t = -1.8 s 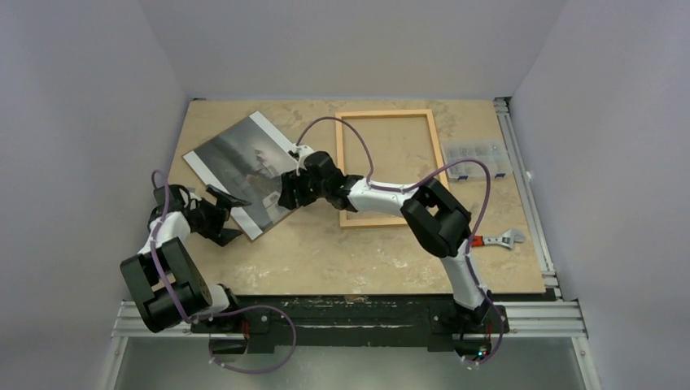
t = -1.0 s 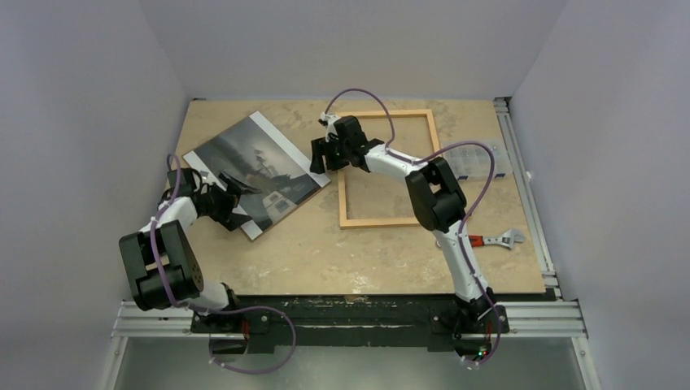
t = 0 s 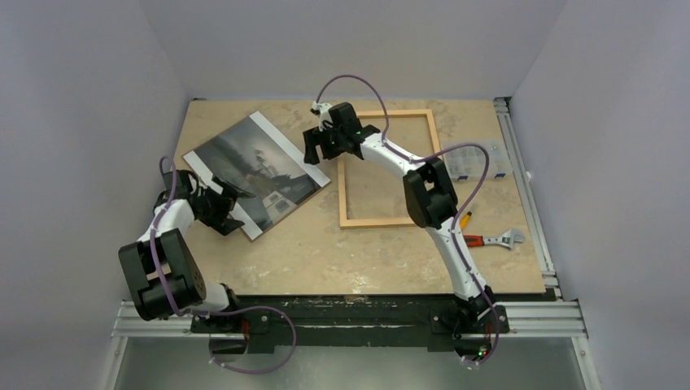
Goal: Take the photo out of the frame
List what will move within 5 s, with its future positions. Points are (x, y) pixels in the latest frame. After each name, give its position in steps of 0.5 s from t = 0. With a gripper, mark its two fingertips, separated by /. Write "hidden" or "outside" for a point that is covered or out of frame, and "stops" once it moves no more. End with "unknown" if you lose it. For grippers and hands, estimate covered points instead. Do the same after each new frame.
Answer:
robot's left gripper: (243, 221)/(253, 196) (241, 222)/(252, 196) (241, 222)/(252, 197) (240, 222)/(252, 196) (244, 215)/(256, 190) (241, 222)/(254, 196) (239, 222)/(252, 195) (241, 247)/(254, 219) (239, 238)/(251, 213) (240, 234)/(252, 210) (246, 231)/(254, 209)
robot's right gripper: (306, 162)/(324, 153) (305, 166)/(318, 161) (305, 165)/(315, 164) (302, 162)/(310, 161) (302, 169)/(310, 169) (311, 171)/(322, 171) (301, 189)/(315, 186) (292, 190)/(303, 187) stops

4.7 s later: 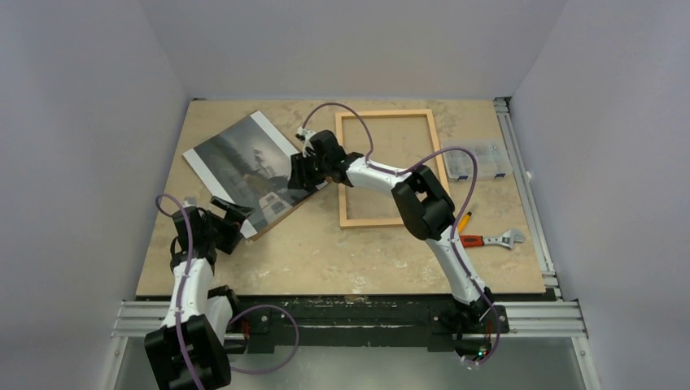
robot's left gripper: (242, 233)/(252, 209) (248, 233)/(255, 214) (250, 241)/(257, 223) (250, 236)/(257, 215) (253, 231)/(258, 211) (255, 225)/(259, 207) (255, 220)/(259, 201) (258, 221)/(260, 211) (259, 227)/(261, 220) (259, 233)/(261, 224) (259, 230)/(259, 229)

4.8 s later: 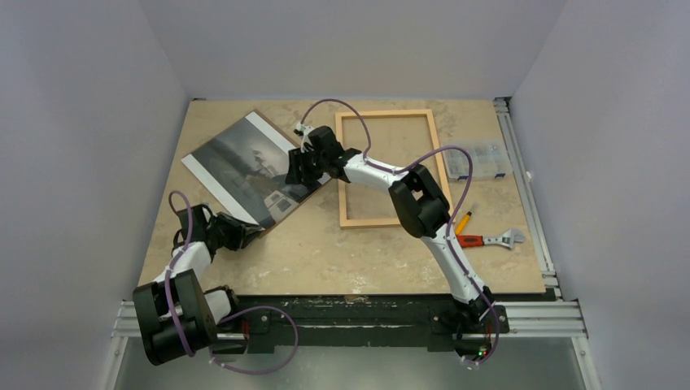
black-and-white photo print: (254, 170) (255, 171) (257, 173) (259, 179) (260, 184) (261, 189) (265, 190) (271, 200) (293, 212) (325, 223) (290, 167)
robot's left gripper: (258, 230)/(259, 226) (258, 229)/(258, 228) (259, 228)/(259, 227) (260, 226)/(260, 226) (260, 224)/(260, 223) (260, 220)/(260, 219) (254, 215)/(257, 198) (224, 191)/(236, 174) (221, 192)/(235, 175) (224, 200)/(239, 184) (220, 204)/(236, 188)
robot's right gripper: (287, 182)/(298, 179) (284, 184)/(300, 177) (288, 205)/(299, 179) (289, 227)/(292, 200) (282, 226)/(281, 213) (282, 230)/(280, 222) (280, 220)/(280, 218) (299, 221)/(298, 219) (334, 209)/(334, 207) (374, 197)/(374, 195) (312, 112)/(312, 110)

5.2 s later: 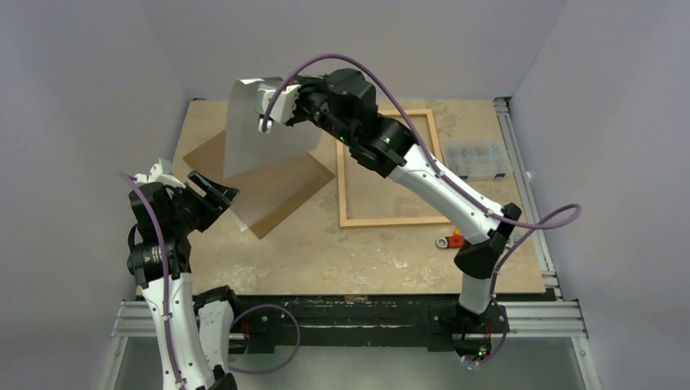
black-and-white photo print: (271, 127) (270, 128) (285, 163) (283, 175) (275, 179) (270, 180) (264, 178) (260, 174) stops
robot's left gripper: (221, 205)/(236, 189) (214, 209)/(230, 193) (217, 210)/(232, 193) (220, 199)/(234, 183) (220, 195)/(234, 179) (222, 194)/(236, 178) (227, 195)/(239, 180) (229, 194)/(240, 179) (230, 193)/(241, 178) (227, 195)/(237, 180) (241, 187)/(255, 178)
robot's right gripper: (288, 76)/(288, 74) (281, 128)/(281, 126) (279, 207)/(279, 206) (270, 214)/(269, 213) (260, 220)/(260, 219) (277, 222)/(276, 222) (268, 221)/(267, 220) (277, 217)/(276, 216) (280, 214)/(270, 204) (288, 232)/(270, 208) (329, 233)/(340, 197)

